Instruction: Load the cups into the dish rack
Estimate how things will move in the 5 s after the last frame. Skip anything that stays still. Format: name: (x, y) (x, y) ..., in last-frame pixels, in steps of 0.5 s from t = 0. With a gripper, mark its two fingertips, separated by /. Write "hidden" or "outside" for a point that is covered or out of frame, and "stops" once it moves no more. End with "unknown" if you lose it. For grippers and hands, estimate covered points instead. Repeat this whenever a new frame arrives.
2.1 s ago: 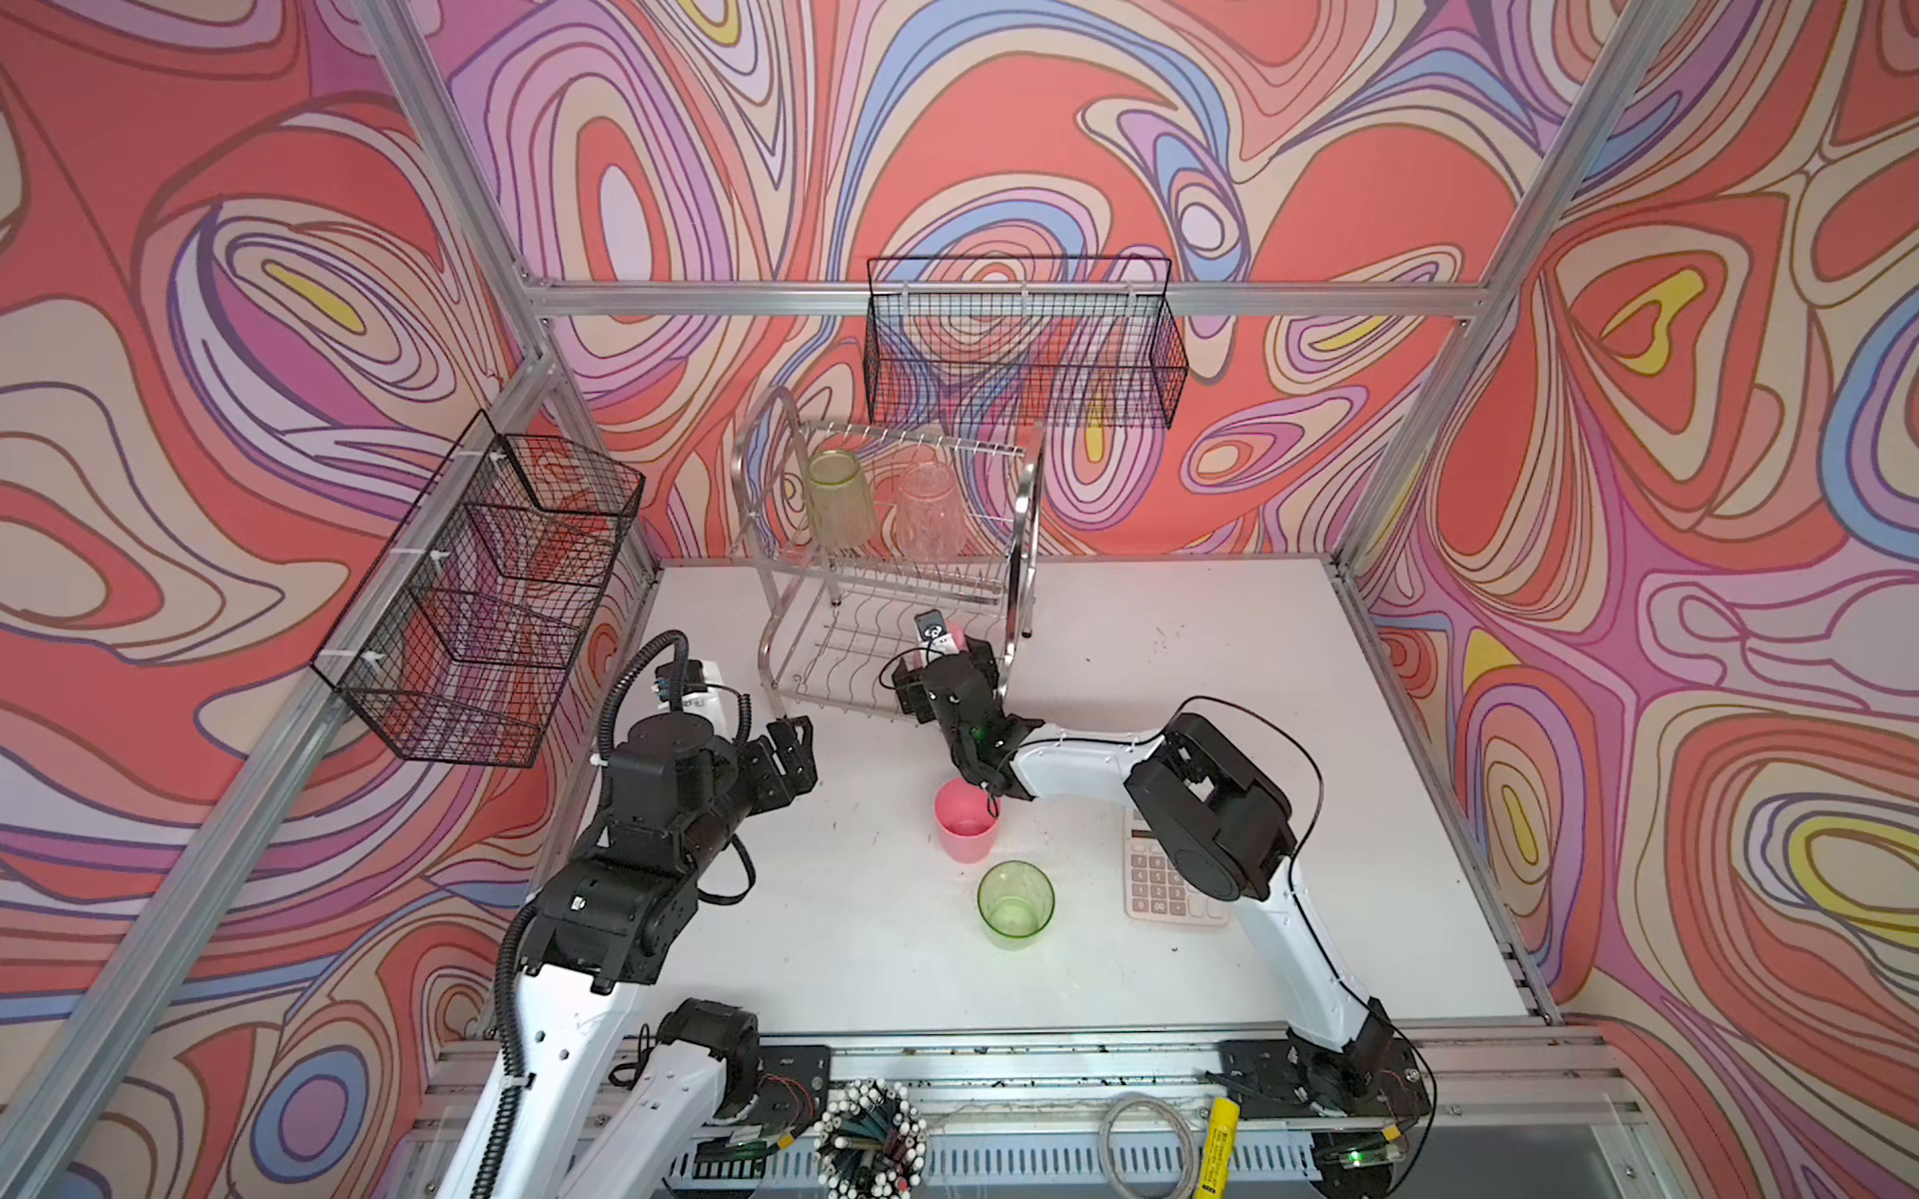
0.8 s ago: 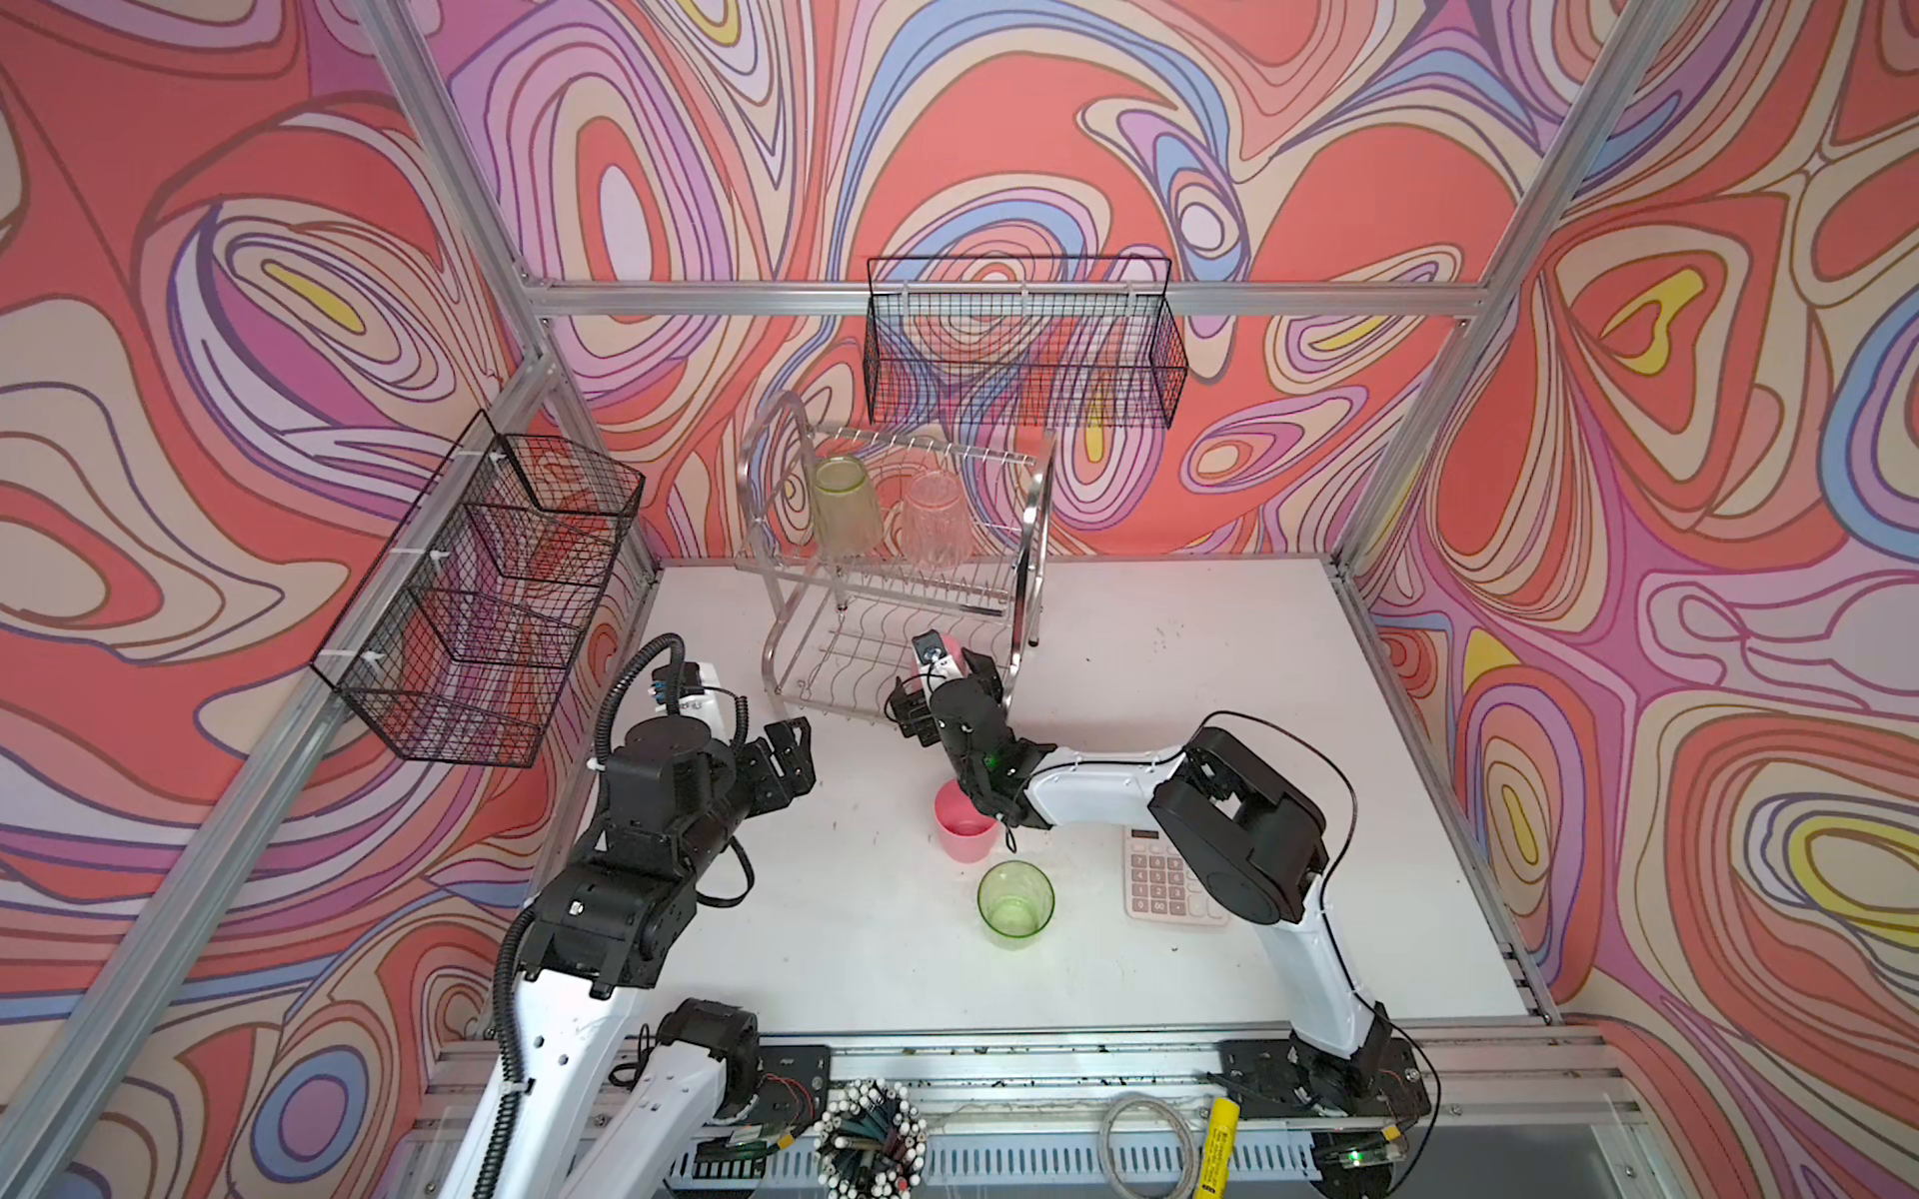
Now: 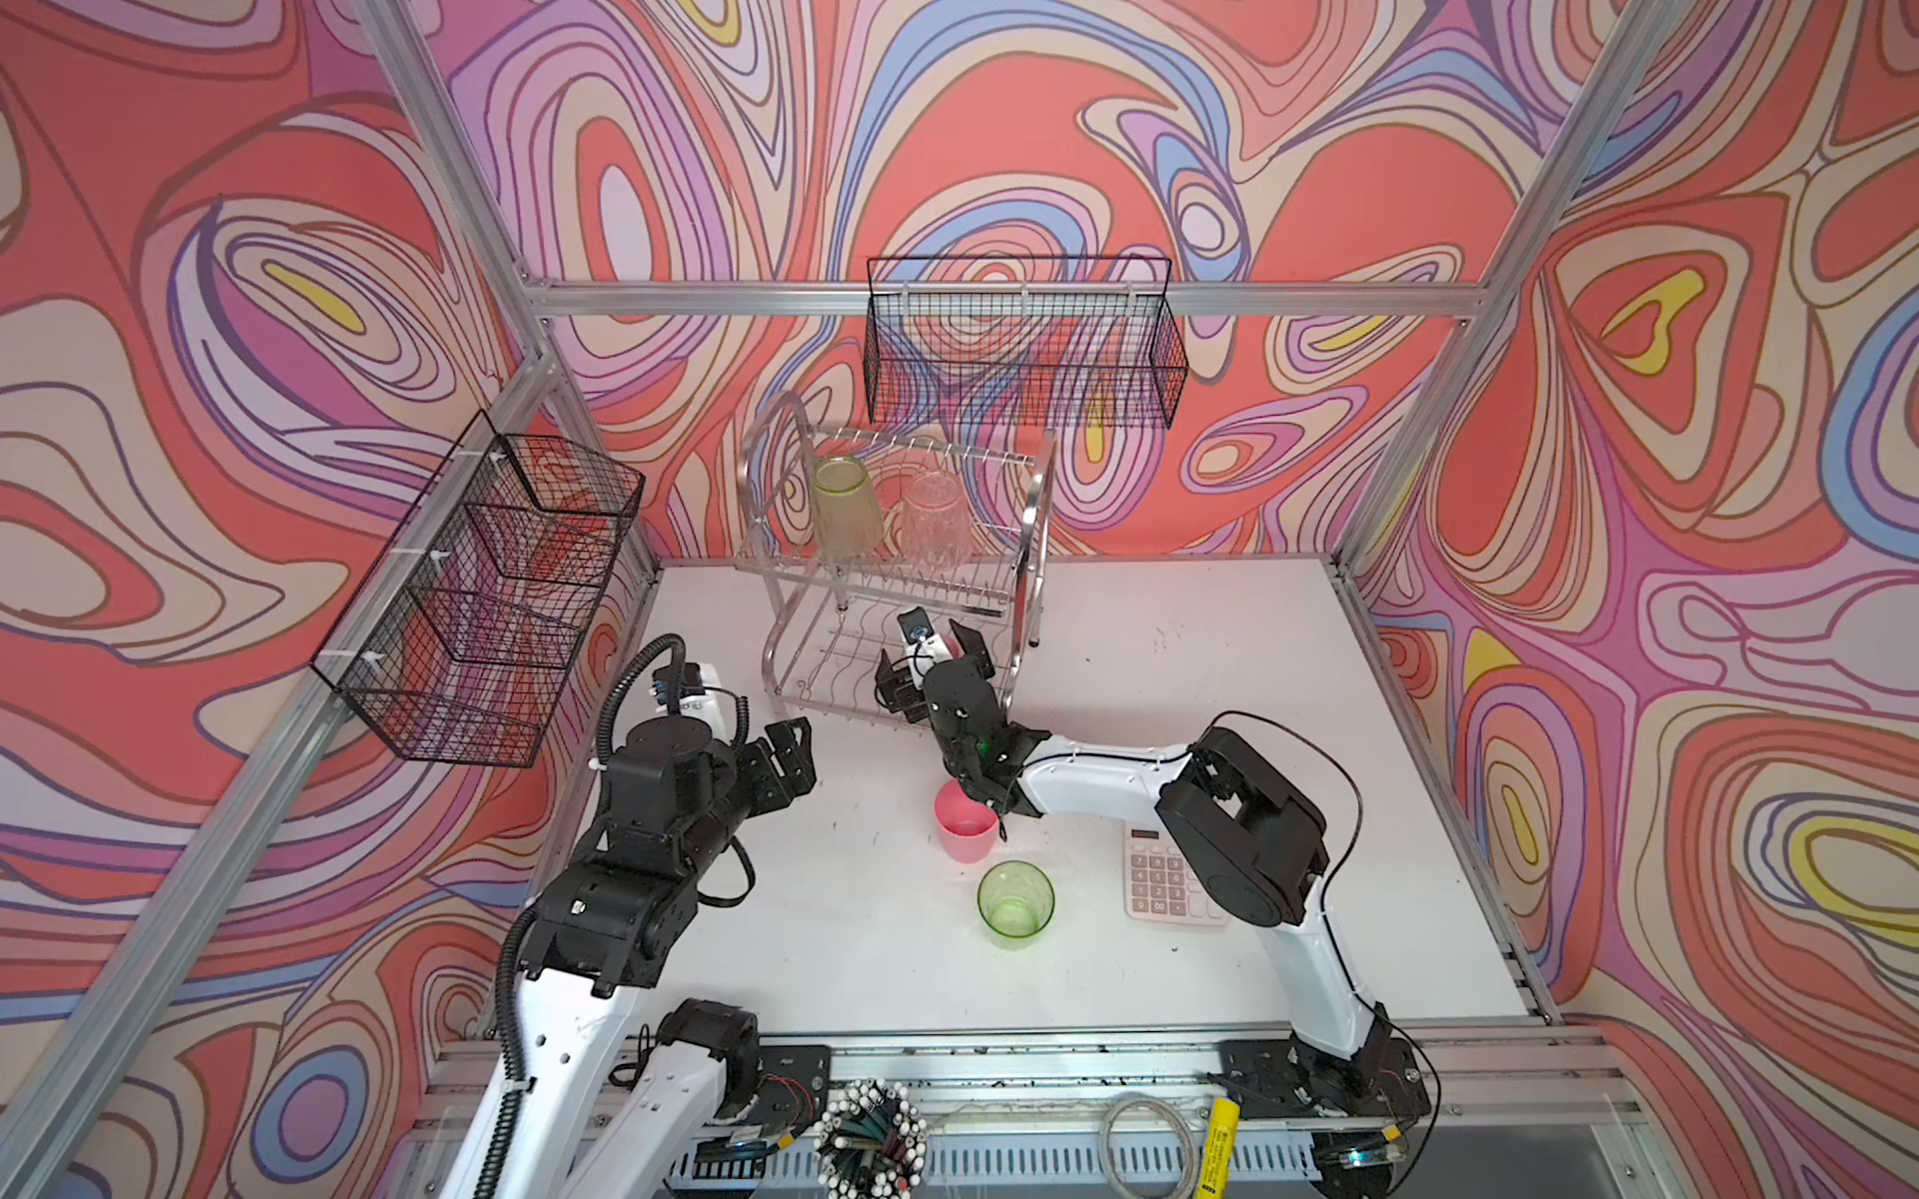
pink plastic cup: (965, 818) (965, 818) (965, 818) (965, 818) (965, 818) hidden hidden hidden hidden hidden (933, 768)
robot's left gripper: (738, 744)/(806, 723) (737, 744)/(806, 722) (738, 743)/(806, 722) (738, 745)/(806, 723) (740, 779)/(806, 754) (772, 798)/(837, 775) (777, 801)/(844, 777) (775, 800)/(842, 777) (774, 800)/(841, 776) (782, 800)/(846, 773) (811, 794)/(847, 749)
robot's right gripper: (885, 651)/(948, 624) (882, 669)/(943, 638) (879, 680)/(941, 645) (885, 714)/(948, 673) (924, 789)/(968, 744) (932, 836)/(956, 805) (935, 850)/(955, 826) (940, 842)/(949, 830) (943, 838)/(943, 838) (938, 811)/(938, 811) (935, 789)/(935, 789)

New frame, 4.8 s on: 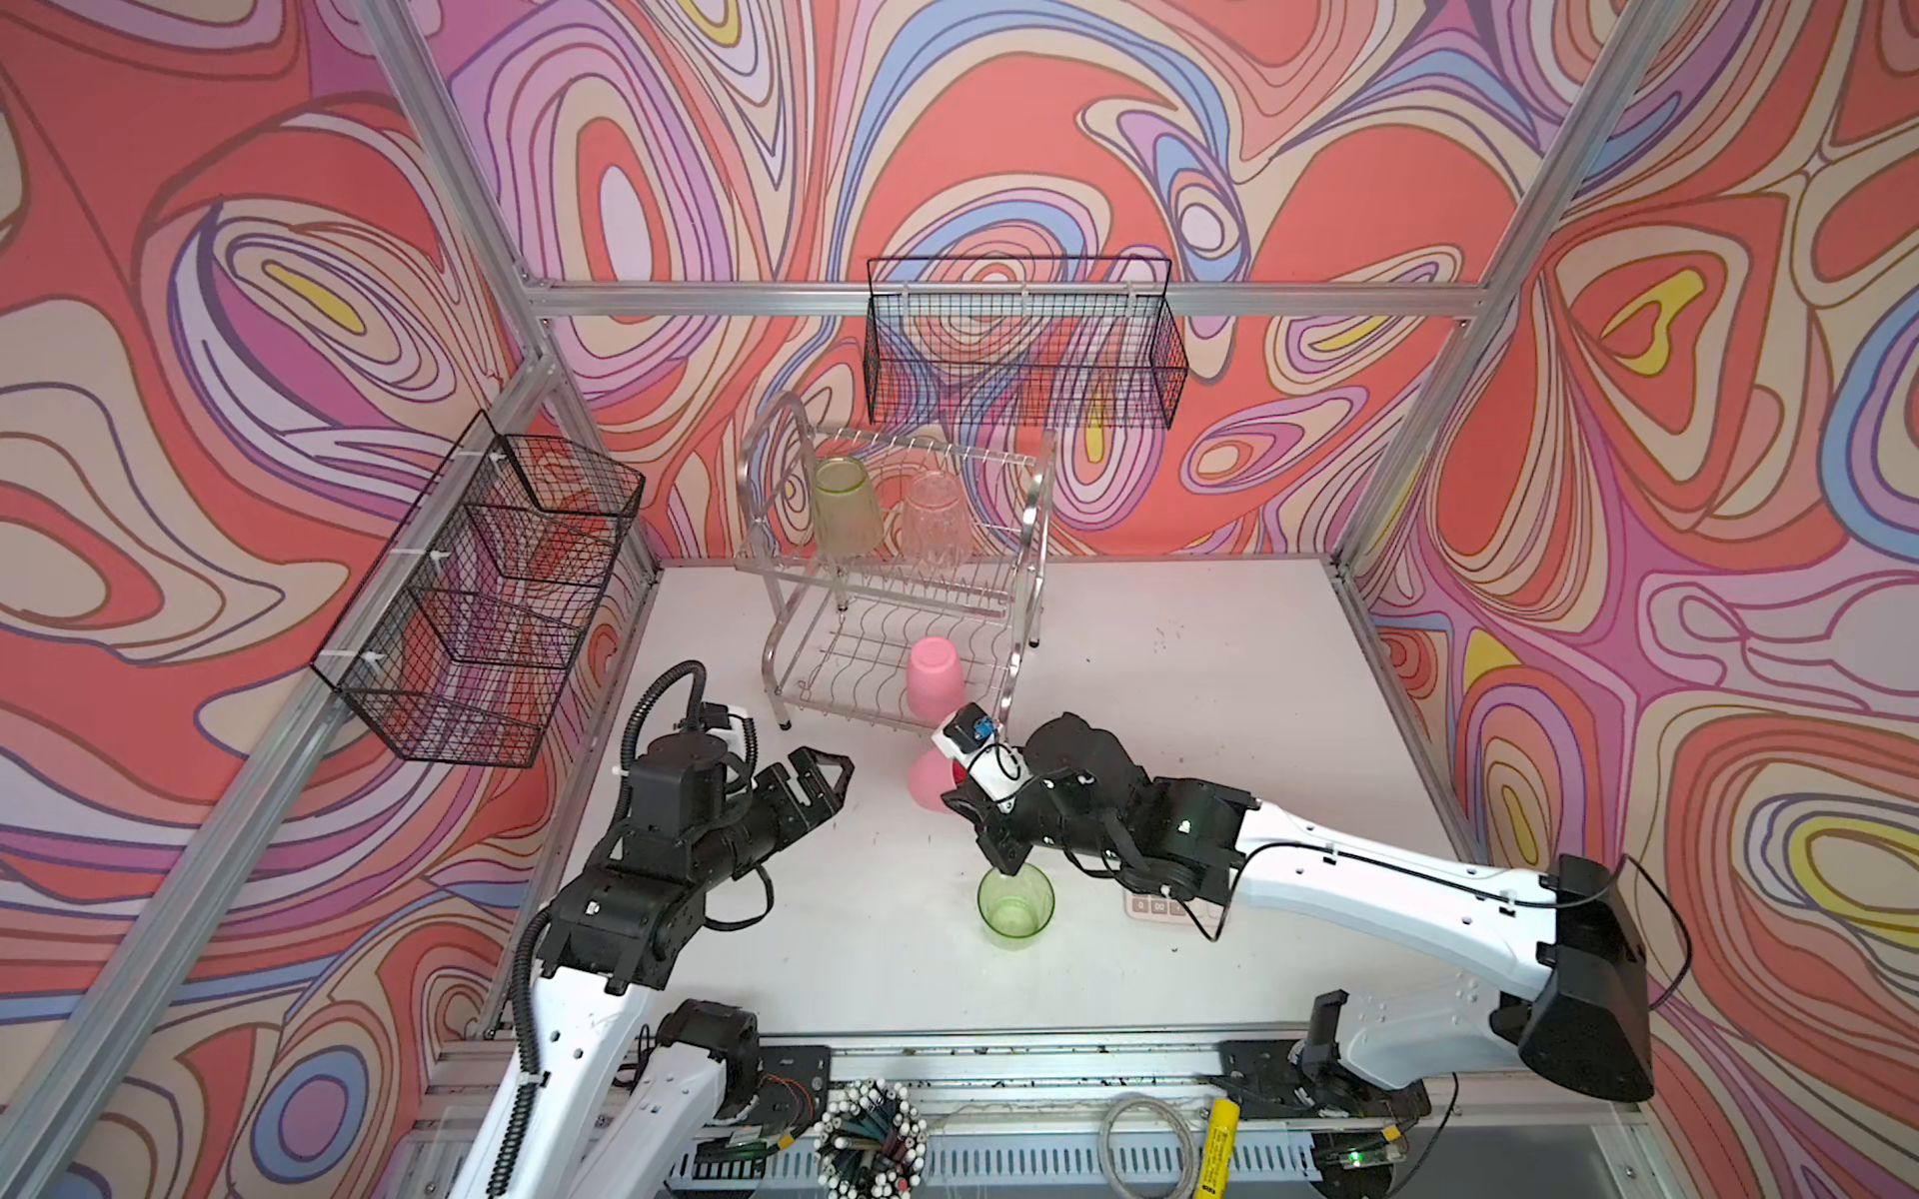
pink plastic cup: (945, 779) (915, 752) (894, 737) (884, 734) (877, 736) (875, 737) (875, 737) (854, 730) (834, 722) (833, 705) (840, 683)
robot's left gripper: (798, 799)/(849, 762) (835, 802)/(849, 747) (857, 777)/(848, 716) (869, 761)/(853, 701) (872, 755)/(856, 696) (871, 752)/(856, 697) (869, 744)/(858, 696) (840, 719)/(841, 675) (816, 716)/(845, 683) (818, 701)/(861, 685) (828, 675)/(877, 672)
robot's right gripper: (946, 796)/(946, 795) (921, 778)/(921, 778) (894, 768)/(894, 767) (874, 763)/(874, 762) (858, 764)/(858, 764) (852, 770)/(852, 769) (853, 768)/(853, 768) (848, 779)/(870, 744) (902, 788)/(931, 748) (1008, 767)/(1044, 736) (1059, 741)/(1096, 719)

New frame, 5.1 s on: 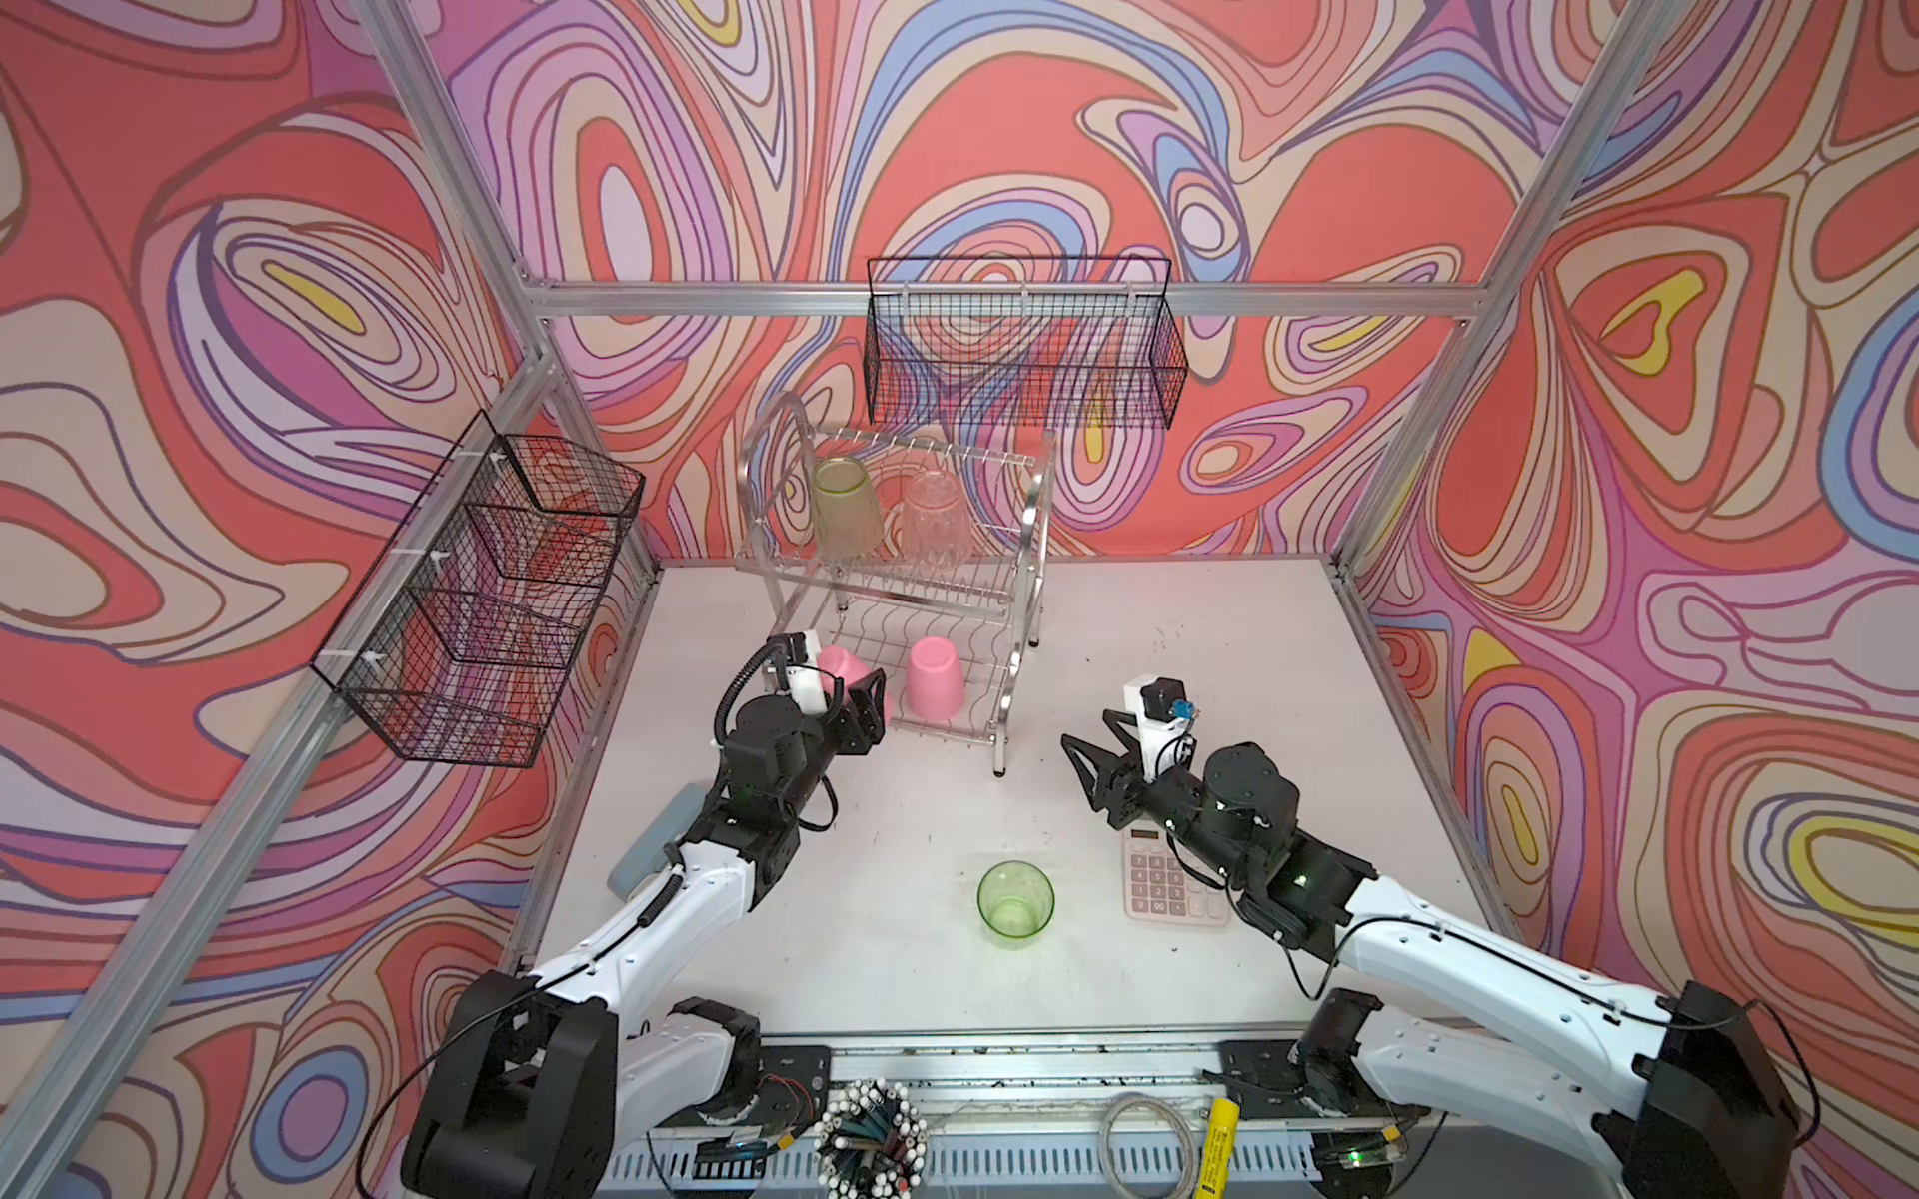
pink plastic cup: (843, 680) (860, 668) (867, 659) (873, 655) (878, 648) (881, 640) (880, 631) (879, 620) stops
robot's left gripper: (831, 674)/(881, 673) (843, 655)/(893, 657) (846, 648)/(896, 651) (852, 634)/(900, 639) (851, 637)/(899, 641) (855, 624)/(903, 628) (863, 609)/(910, 613) (857, 598)/(904, 602) (854, 584)/(899, 589) (849, 584)/(905, 592) (845, 598)/(906, 607)

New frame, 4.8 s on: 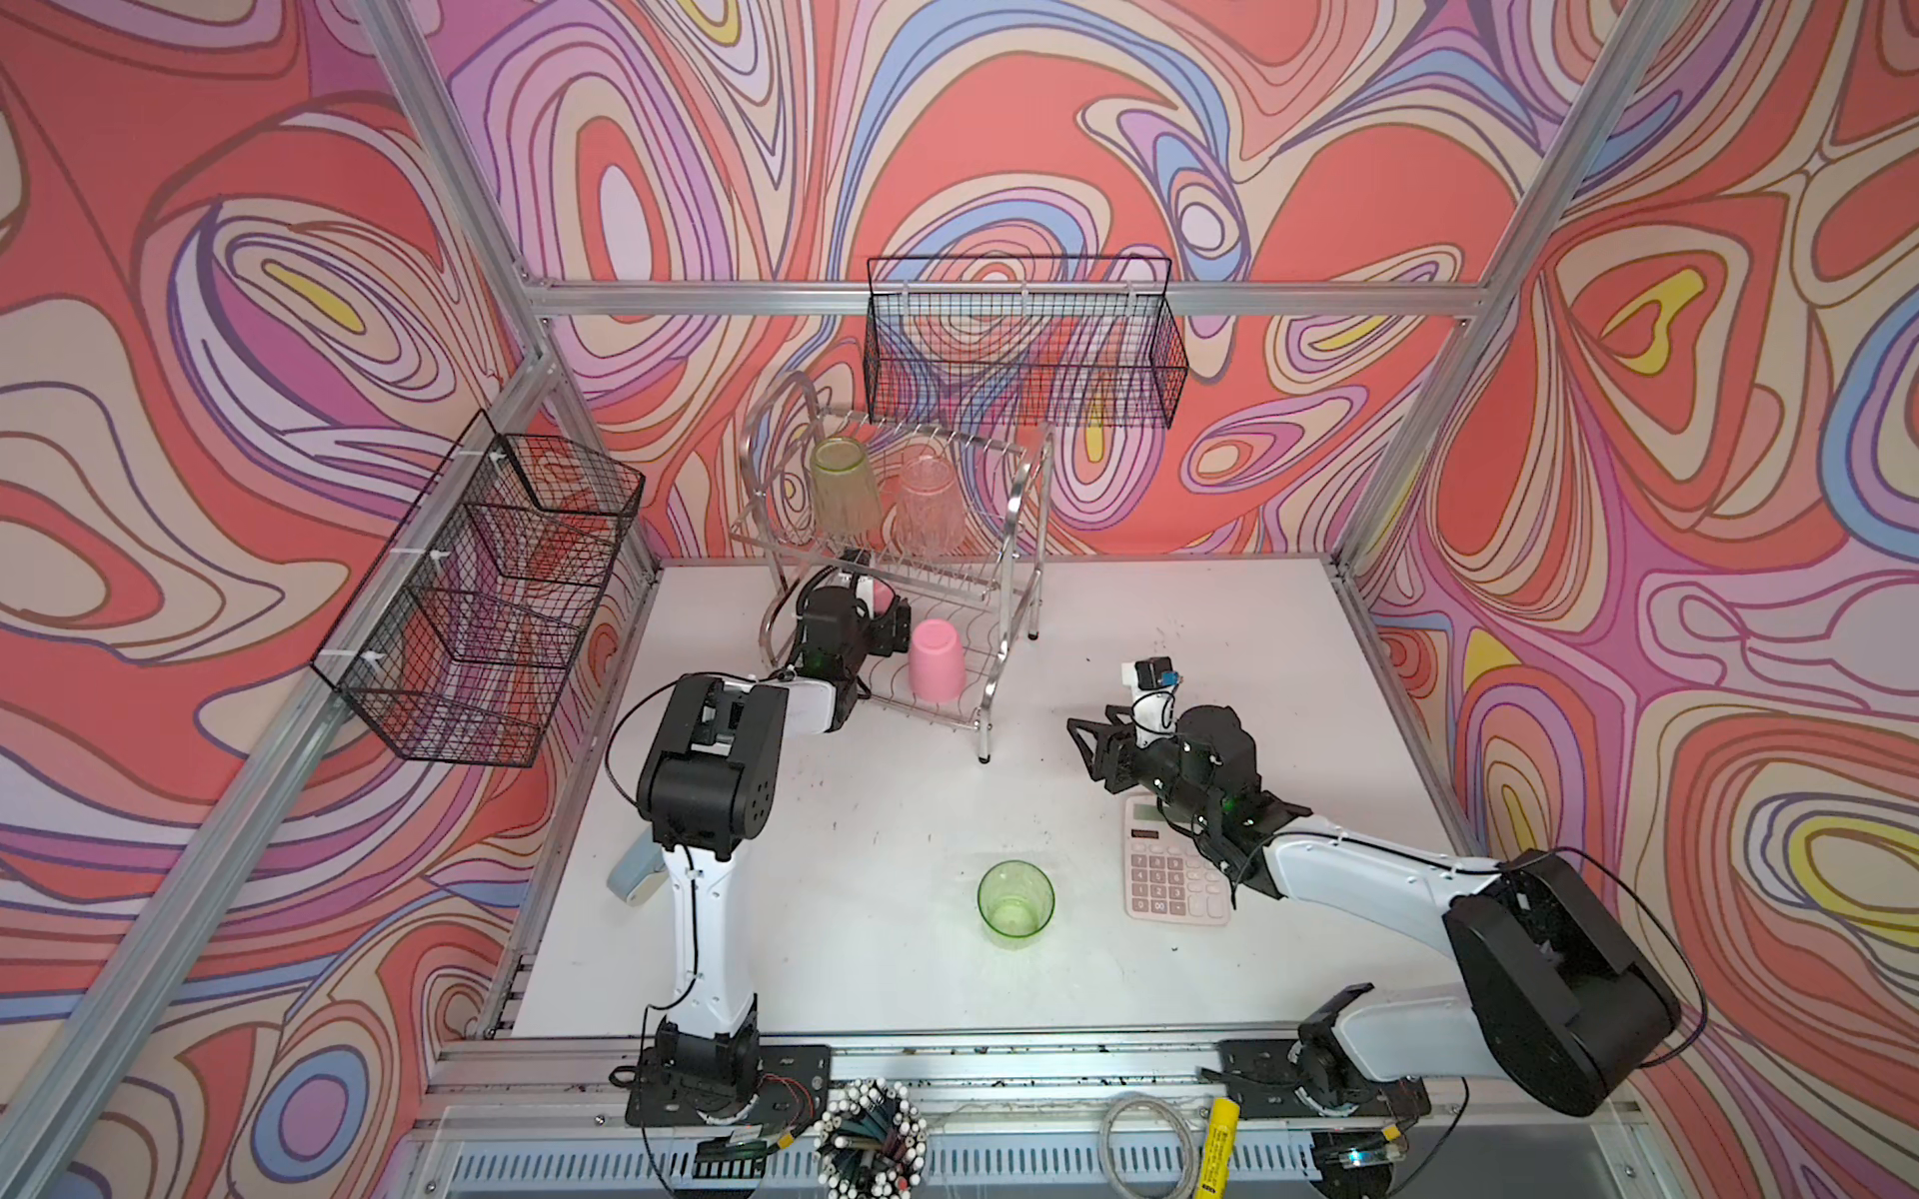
robot's left gripper: (847, 591)/(907, 600) (843, 601)/(904, 611) (832, 606)/(896, 615) (828, 603)/(893, 612) (819, 610)/(886, 620) (818, 640)/(889, 649) (795, 690)/(869, 687) (782, 781)/(853, 764) (781, 808)/(852, 790) stops
robot's right gripper: (1070, 723)/(1104, 712) (1066, 722)/(1102, 710) (1063, 722)/(1100, 709) (1064, 720)/(1100, 707) (1065, 719)/(1101, 705) (1049, 740)/(1085, 722) (1017, 792)/(1053, 764) (988, 855)/(1012, 825) (983, 915)/(995, 895) (994, 941)/(1006, 922) (996, 946)/(1003, 934)

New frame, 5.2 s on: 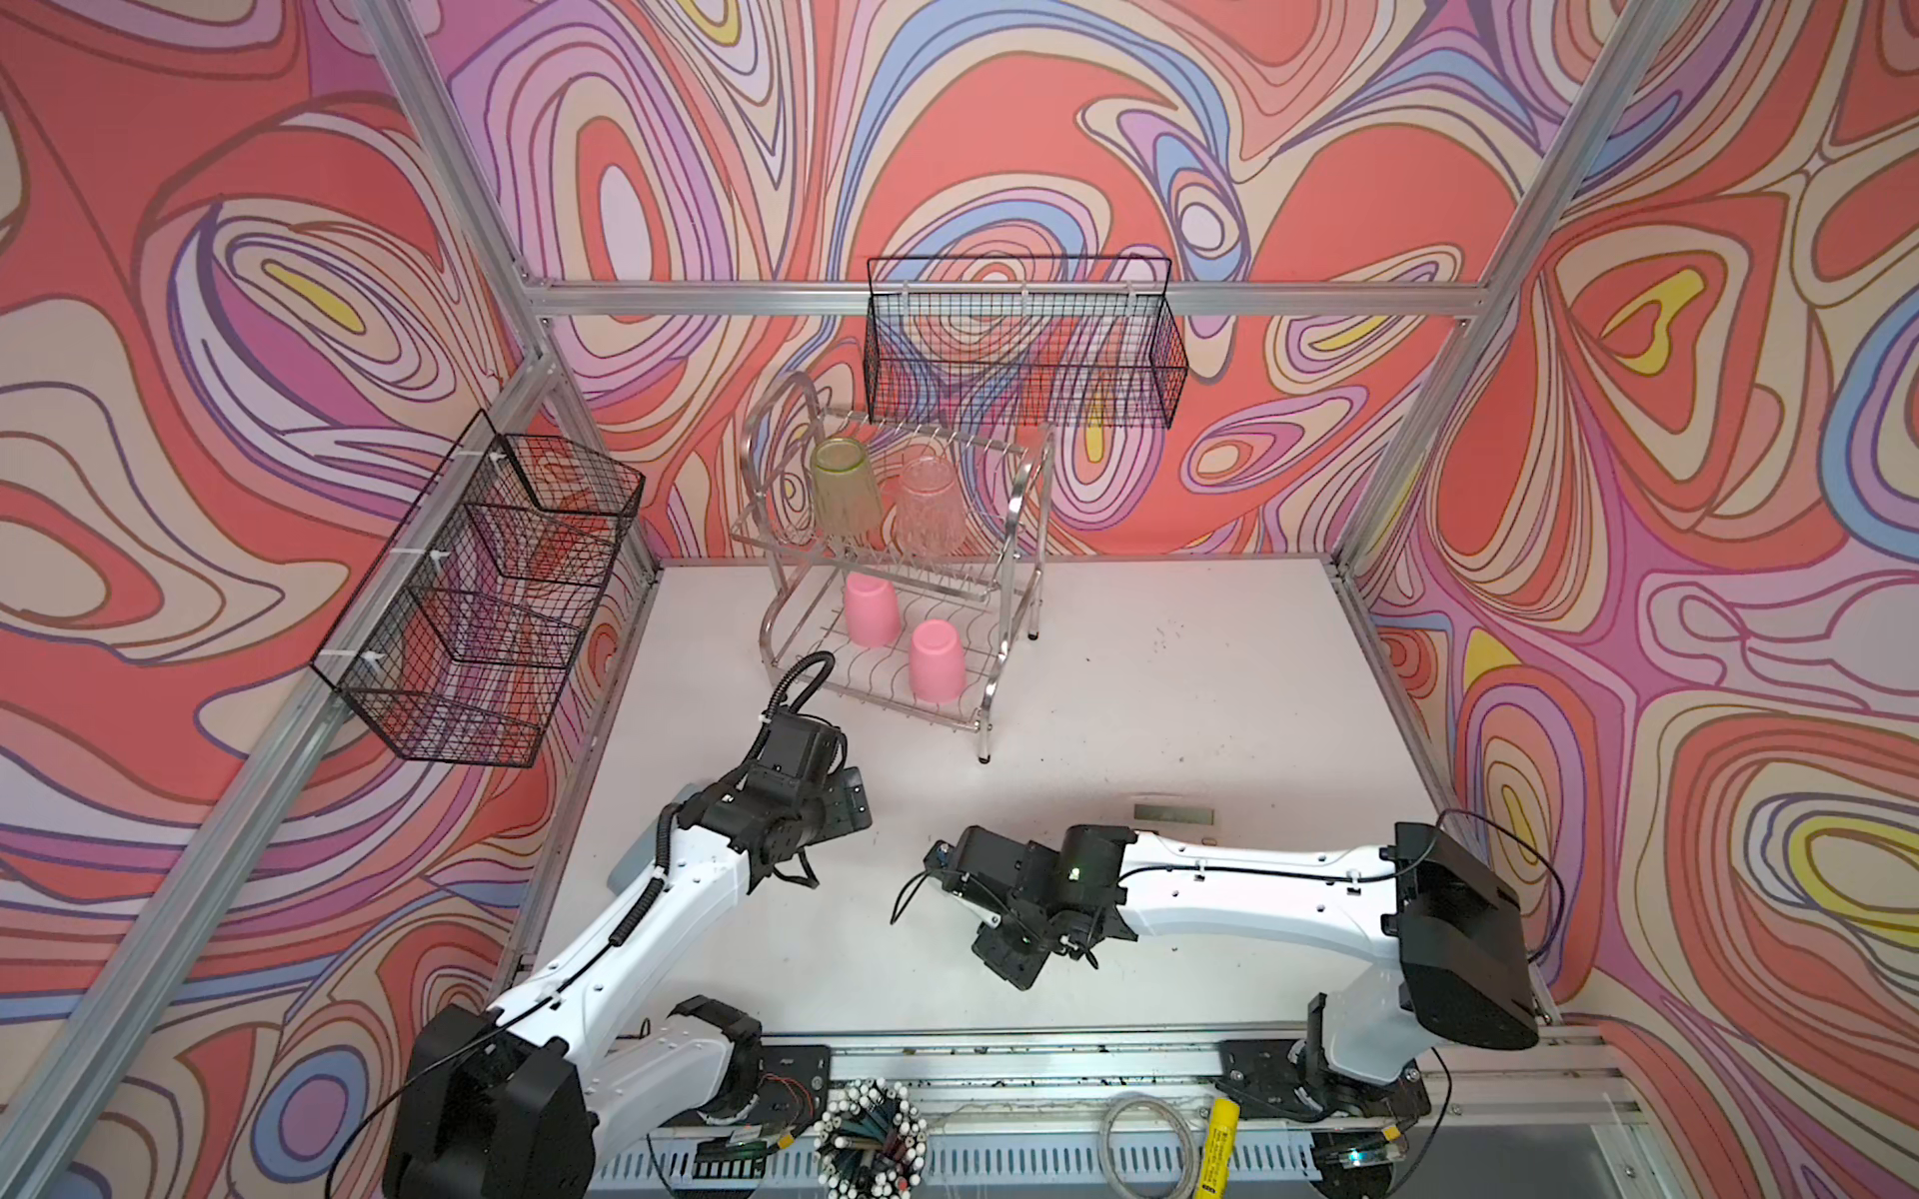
translucent green cup: hidden hidden hidden (952, 791) (934, 768) (915, 745) (897, 741) (878, 743) (866, 743) (864, 743) (840, 741)
robot's left gripper: (785, 817)/(855, 797) (788, 826)/(857, 802) (815, 821)/(880, 785) (829, 799)/(881, 748) (827, 808)/(854, 741) (853, 804)/(857, 729) (868, 785)/(866, 710) (875, 776)/(873, 702) (875, 769)/(873, 706) (867, 772)/(868, 709) (832, 753)/(851, 698)
robot's right gripper: (996, 947)/(1002, 938) (992, 927)/(993, 926) (955, 861)/(956, 860) (950, 806)/(951, 806) (938, 780)/(939, 780) (910, 772)/(910, 771) (878, 773)/(878, 773) (850, 776)/(851, 775) (844, 777)/(845, 777) (842, 783)/(853, 769) (878, 791)/(906, 760)

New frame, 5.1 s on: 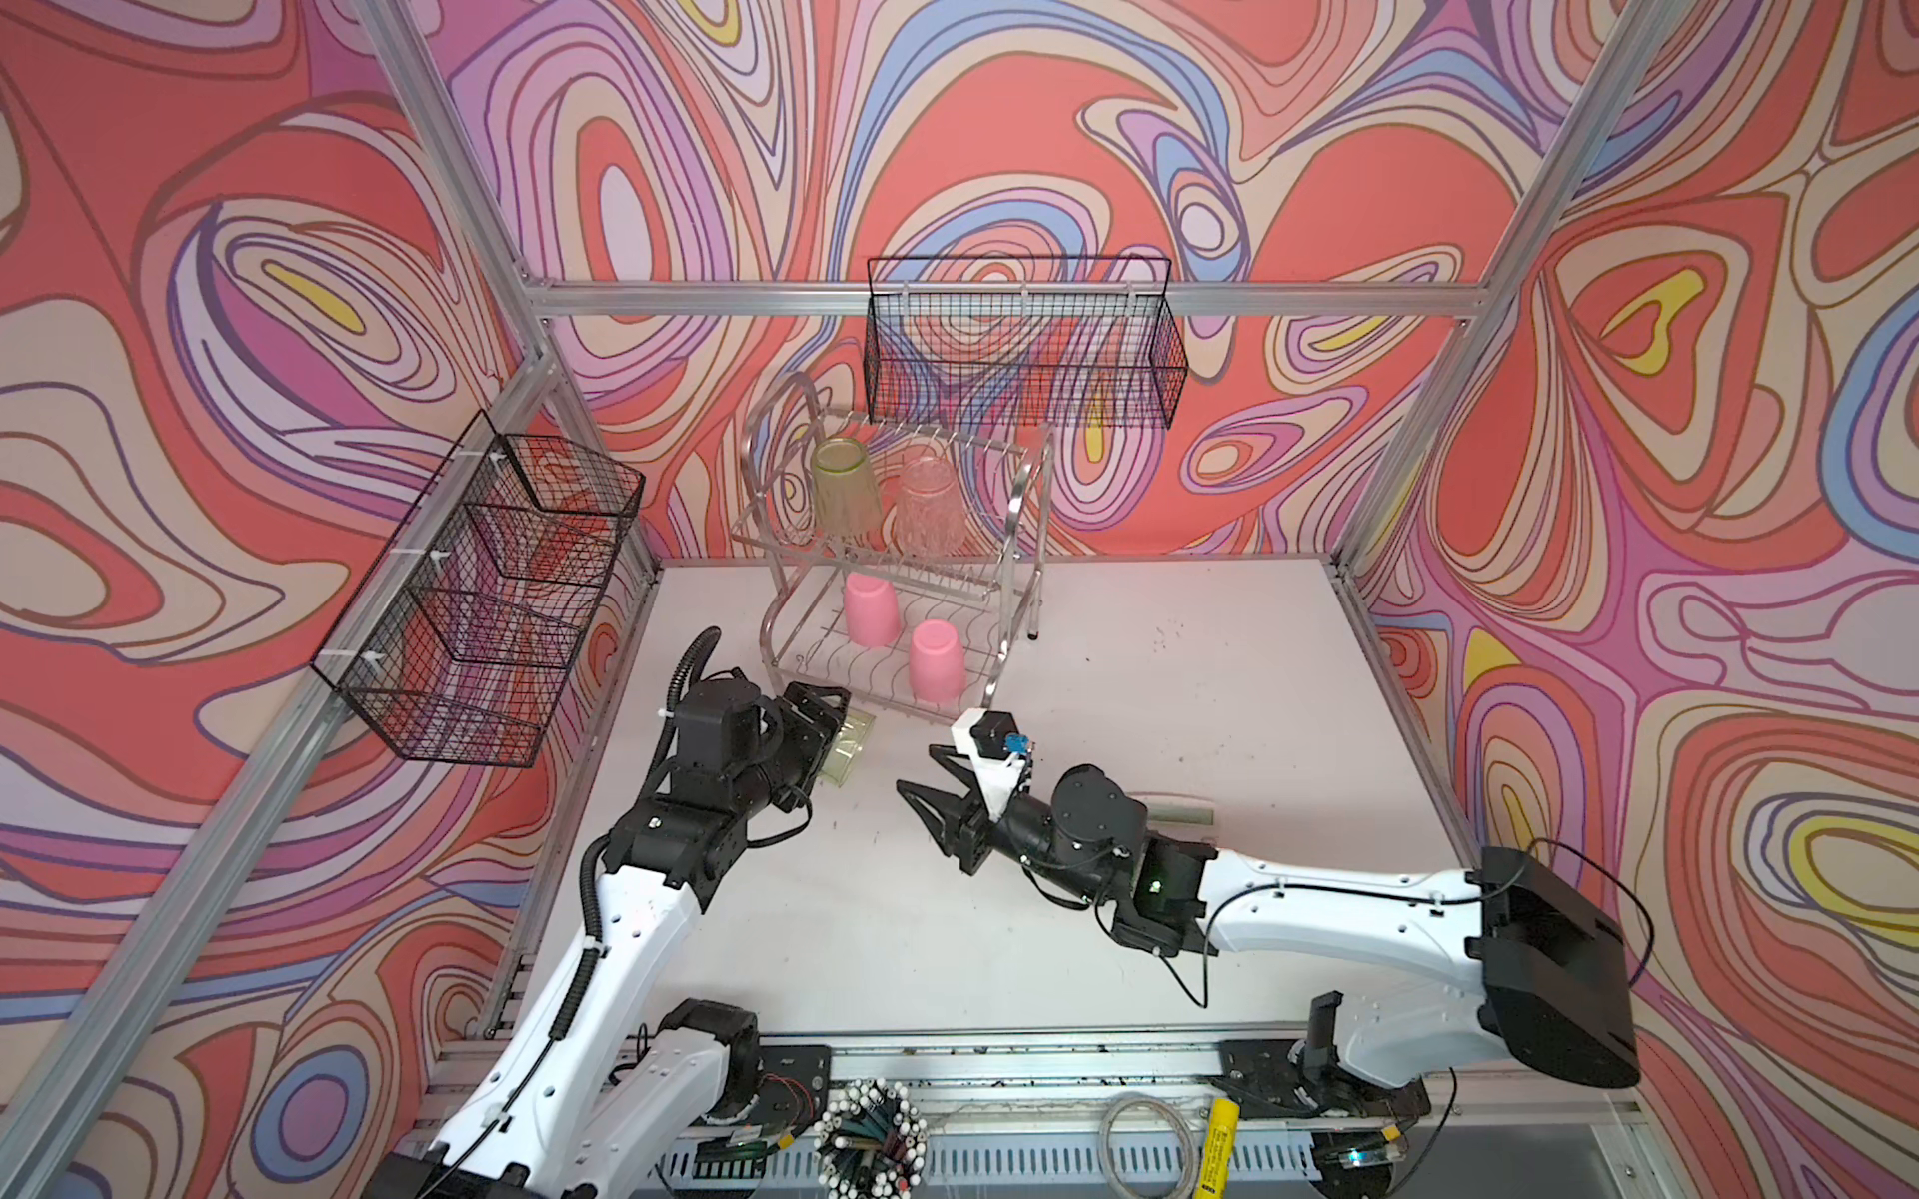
translucent green cup: (834, 740) (816, 722) (828, 698) (840, 674) (855, 650) (860, 644) (866, 644) stops
robot's left gripper: (820, 747)/(845, 694) (793, 719)/(833, 679) (807, 693)/(857, 668) (827, 667)/(881, 658) (843, 634)/(898, 634) (847, 627)/(901, 631) stops
robot's right gripper: (900, 783)/(929, 753) (1021, 739)/(1056, 722) (1068, 735)/(1104, 722) (1088, 731)/(1125, 719) (1100, 732)/(1136, 721) (1097, 728)/(1132, 718) (1092, 728)/(1127, 718) stops

